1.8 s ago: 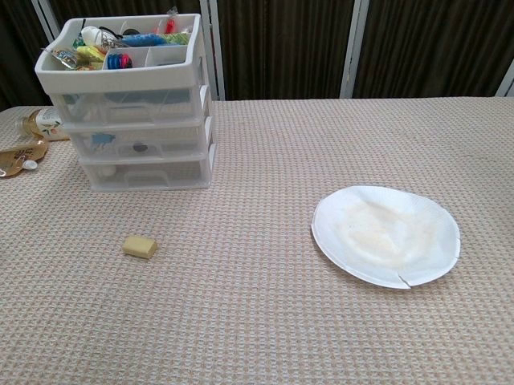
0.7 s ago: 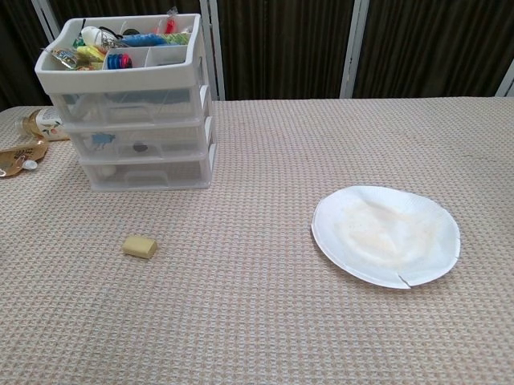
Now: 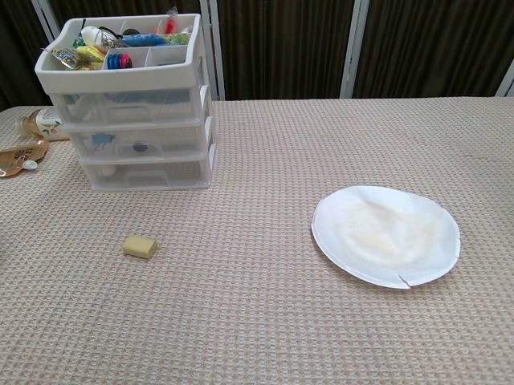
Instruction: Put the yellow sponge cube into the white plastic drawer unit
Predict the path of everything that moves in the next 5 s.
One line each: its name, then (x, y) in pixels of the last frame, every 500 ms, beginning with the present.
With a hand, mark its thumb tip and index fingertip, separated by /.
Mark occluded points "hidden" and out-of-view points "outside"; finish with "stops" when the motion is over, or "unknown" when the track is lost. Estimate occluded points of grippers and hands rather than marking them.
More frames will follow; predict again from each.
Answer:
grey and black robot hand: outside outside (87, 178)/(108, 167) (116, 184)/(131, 177) (134, 185)/(148, 182) (143, 183)/(160, 181) (145, 181)/(168, 182) (139, 182)/(158, 182) (139, 181)/(157, 182) (143, 180)/(166, 183) (146, 182)/(172, 186)

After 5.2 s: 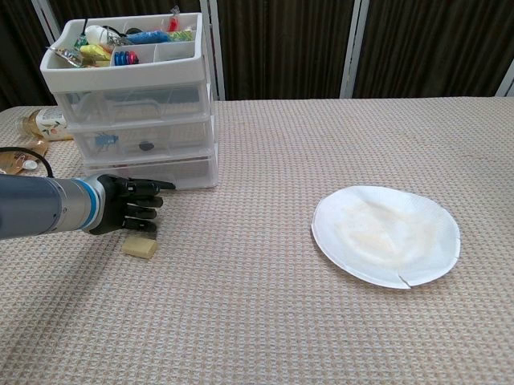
yellow sponge cube: (140, 247) (131, 258) (117, 274) stops
translucent plastic drawer: (155, 168) (153, 180) (153, 180) (153, 180) (153, 180) (153, 183) (150, 196) (149, 203) stops
grey and black robot hand: (147, 183)/(174, 187) (145, 201)/(173, 203) (137, 218)/(167, 215) (124, 180)/(160, 167) (104, 184)/(133, 169) (93, 190)/(117, 183) (89, 203)/(112, 210) (87, 216)/(113, 206) (96, 241)/(118, 189) (73, 266)/(102, 223) (92, 282)/(121, 242)

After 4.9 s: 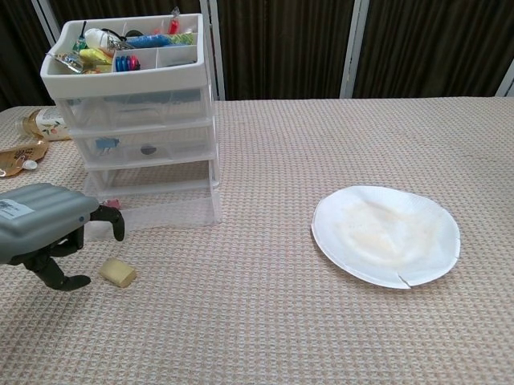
yellow sponge cube: (118, 273) (118, 273) (125, 260) (127, 221) (130, 189) (138, 213) (138, 213) hidden (138, 211) (137, 203) (138, 195)
translucent plastic drawer: (149, 203) (149, 203) (149, 203) (149, 203) (149, 203) (149, 203) (149, 203) (149, 203) (149, 201) (149, 193) (150, 185)
grey and black robot hand: (89, 280)/(120, 238) (104, 291)/(127, 256) (115, 273)/(133, 249) (120, 230)/(135, 213) (116, 182)/(133, 159) (113, 182)/(136, 153) (104, 198)/(135, 177) (92, 243)/(135, 209) (90, 250)/(132, 212) (89, 238)/(125, 199) (88, 225)/(119, 187)

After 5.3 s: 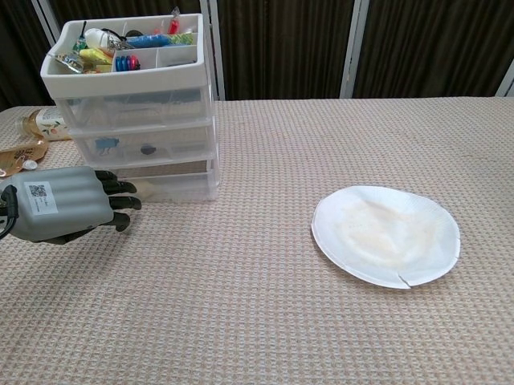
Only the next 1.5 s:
yellow sponge cube: (141, 189) (145, 183) stops
translucent plastic drawer: (151, 179) (154, 173) stops
grey and black robot hand: (88, 217)/(116, 179) (85, 206)/(109, 169) (83, 202)/(103, 157) (81, 202)/(99, 147)

